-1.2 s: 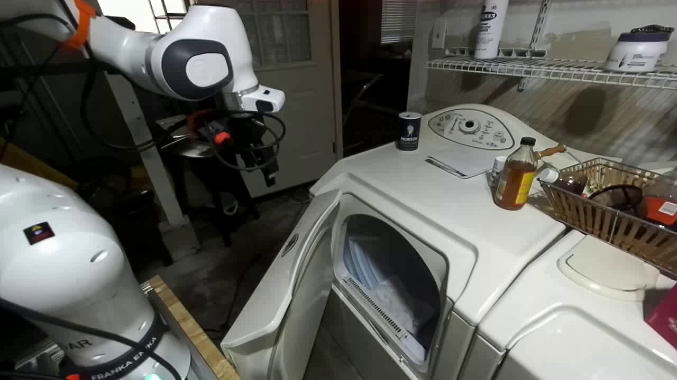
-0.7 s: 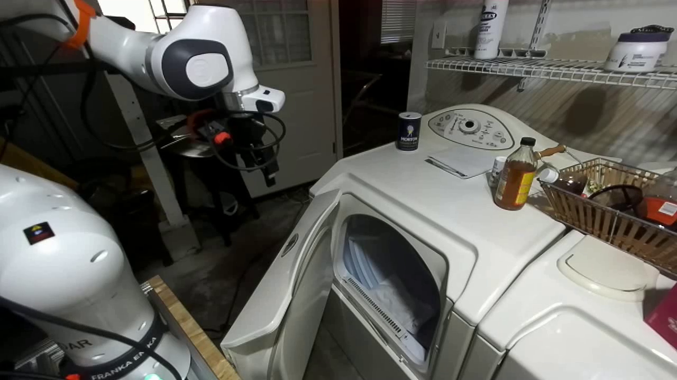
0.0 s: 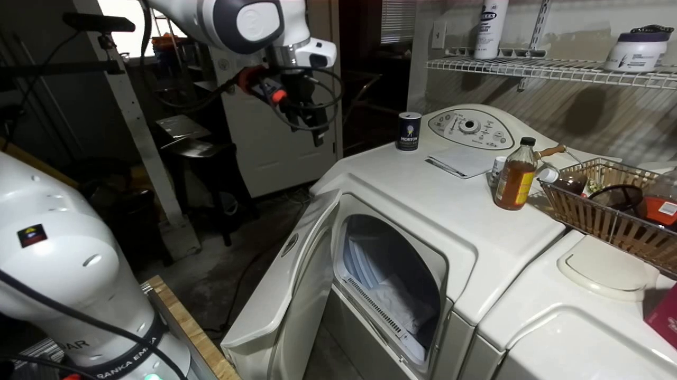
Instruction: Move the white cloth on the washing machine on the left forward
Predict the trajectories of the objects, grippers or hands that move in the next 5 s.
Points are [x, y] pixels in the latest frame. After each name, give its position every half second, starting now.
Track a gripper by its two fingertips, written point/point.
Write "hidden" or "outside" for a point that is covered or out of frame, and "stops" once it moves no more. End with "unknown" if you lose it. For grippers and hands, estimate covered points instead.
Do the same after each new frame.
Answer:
gripper: [319, 146]/[298, 132] [369, 115]/[344, 106] [412, 104]/[386, 98] [436, 112]/[409, 107] [447, 121]/[424, 114] [452, 123]/[430, 115] [452, 124]/[430, 116] [457, 138]/[435, 129] [460, 148]/[439, 139] [468, 155]/[446, 146] [460, 160]/[439, 152]

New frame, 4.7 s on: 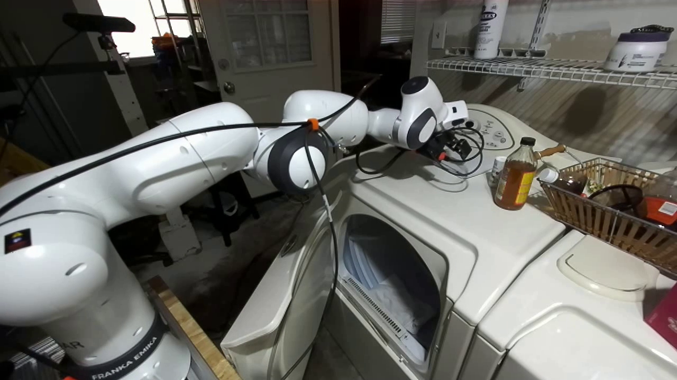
white striped cloth: [461, 161] [461, 161] [461, 161] [461, 161] [461, 161] [461, 161] [460, 162] [451, 166] [433, 174] [422, 179] [421, 181]
gripper: [464, 157]/[443, 149] [457, 165]/[437, 156] [454, 171]/[434, 162] [454, 165]/[435, 157] [449, 167]/[441, 164] [445, 167]/[443, 166] [444, 167]/[444, 167] [435, 172]/[435, 172] [411, 175]/[410, 174] [402, 179]/[402, 179] [405, 178]/[400, 175]

